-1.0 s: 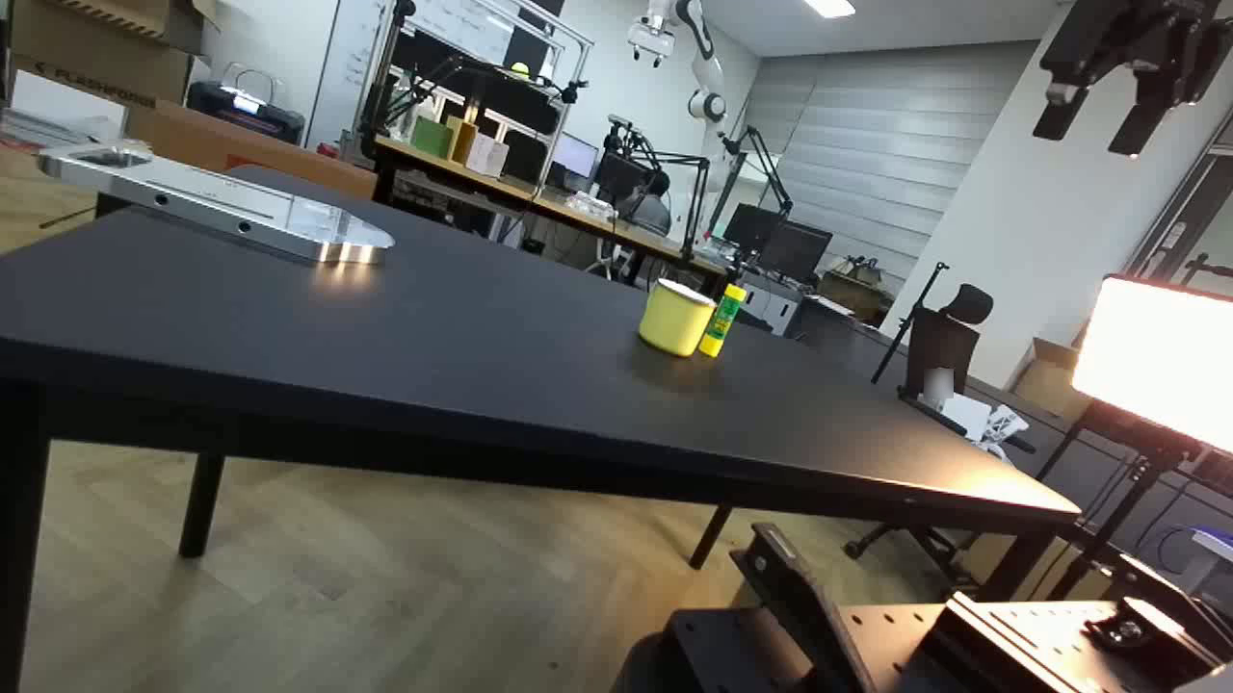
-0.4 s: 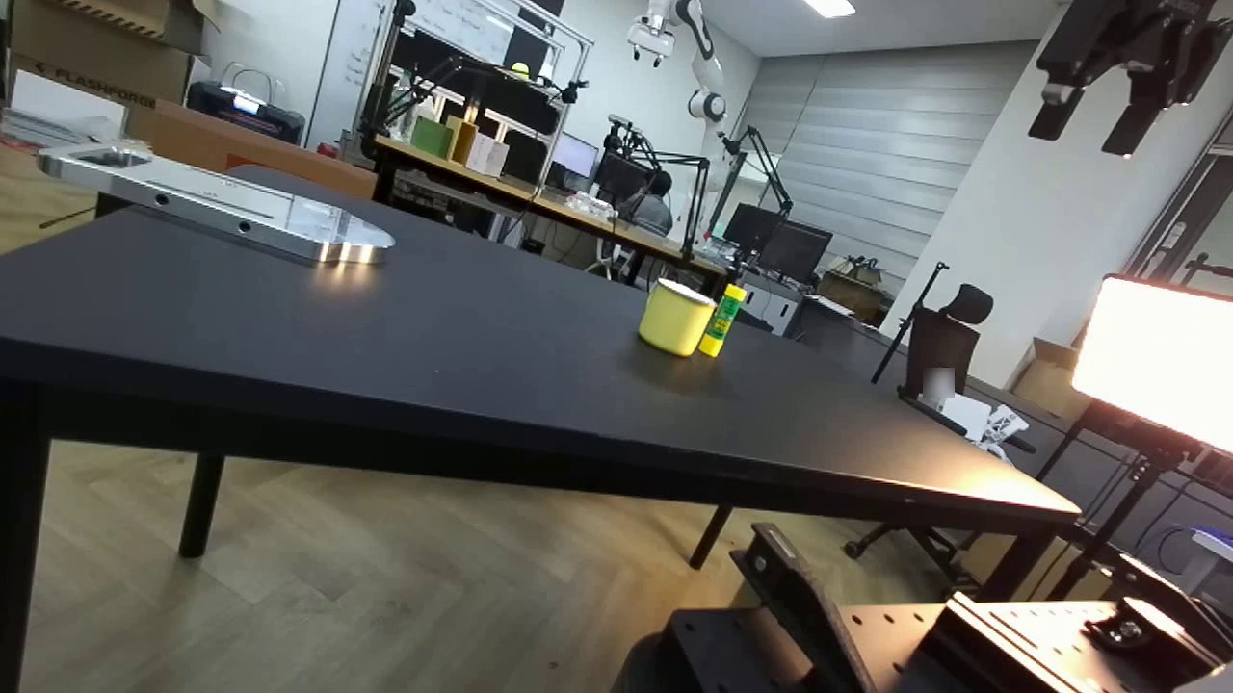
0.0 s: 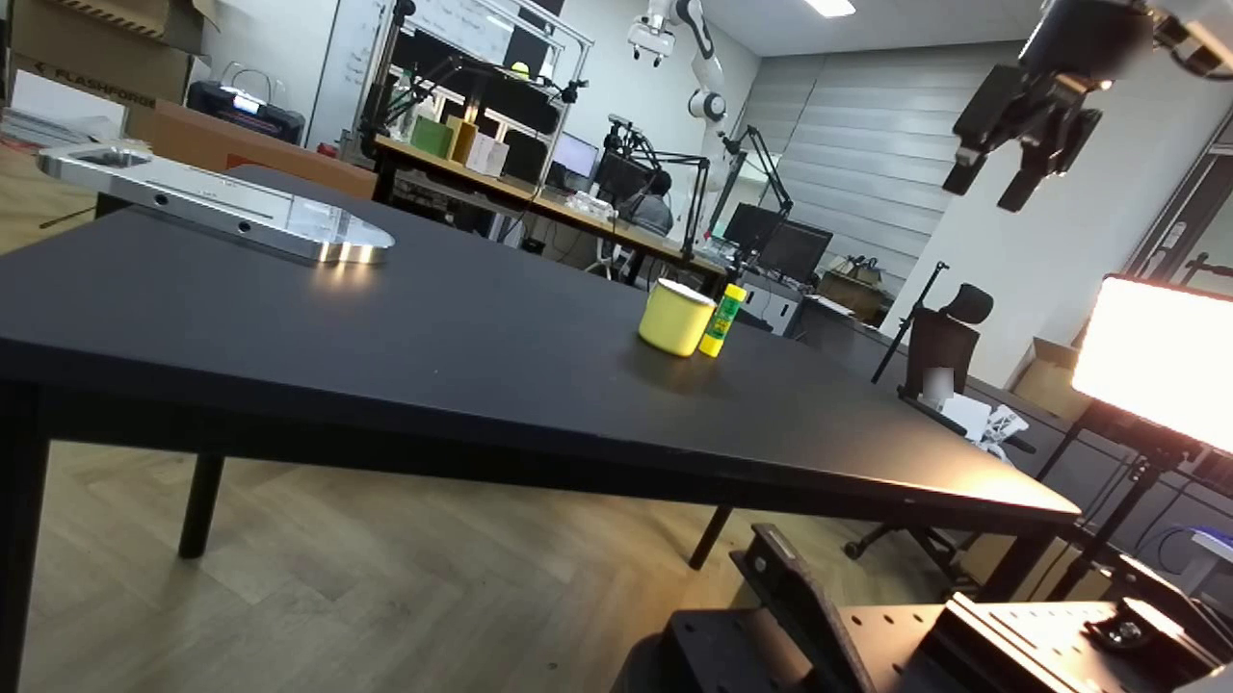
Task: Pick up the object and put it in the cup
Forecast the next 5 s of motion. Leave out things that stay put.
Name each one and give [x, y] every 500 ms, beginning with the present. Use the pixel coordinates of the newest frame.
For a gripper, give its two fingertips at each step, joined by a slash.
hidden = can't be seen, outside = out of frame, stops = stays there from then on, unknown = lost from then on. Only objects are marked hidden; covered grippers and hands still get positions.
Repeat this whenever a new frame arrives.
yellow and green glue stick: [722, 321] [722, 321] [722, 321] [722, 321] [722, 321] [722, 321] [722, 321] [725, 319] [739, 281] [742, 229] [717, 252]
gripper: [1007, 204]/[957, 189] [910, 253]/[867, 241] [824, 273]/[789, 264] [767, 283]/[732, 273] [757, 292]/[721, 281] [743, 294]/[716, 286] [736, 306]/[719, 301] [739, 307]/[724, 302] [755, 264]/[741, 260] [759, 211]/[744, 206] [734, 230]/[718, 223]

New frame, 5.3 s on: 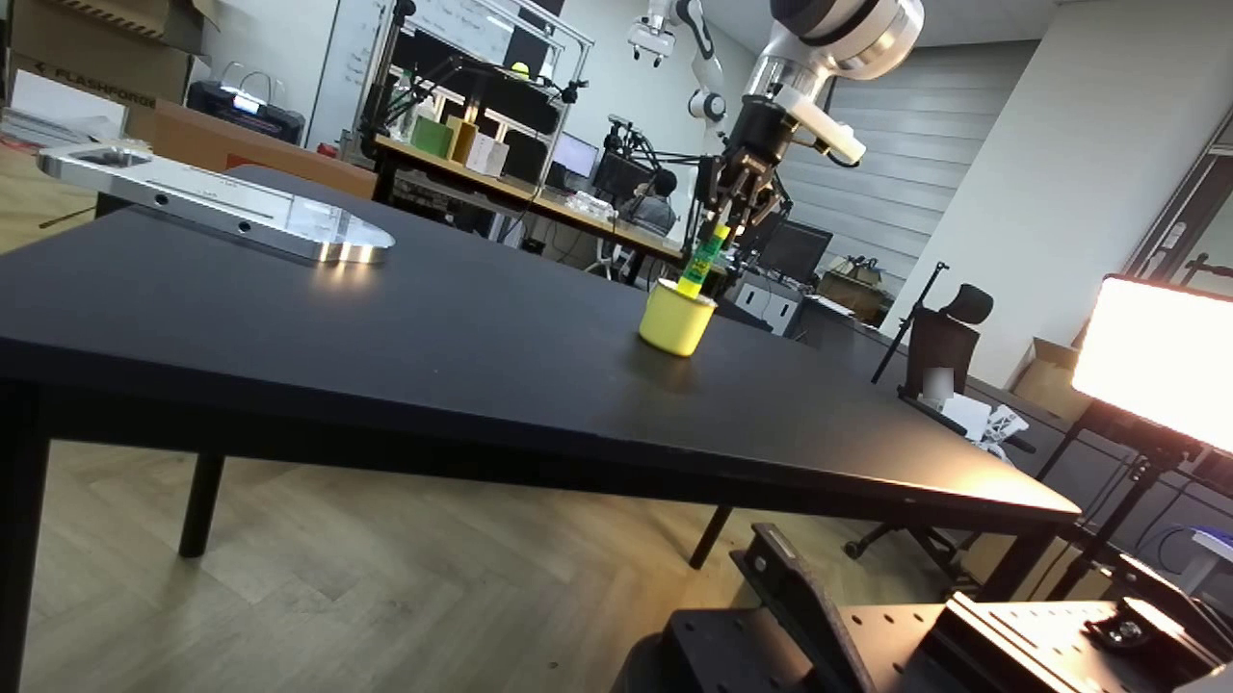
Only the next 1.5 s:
yellow and green glue stick: [703, 264] [695, 290] [689, 302] [682, 306]
gripper: [719, 248]/[703, 241] [710, 275]/[694, 269] [713, 282]/[687, 272] [742, 254]/[698, 234]

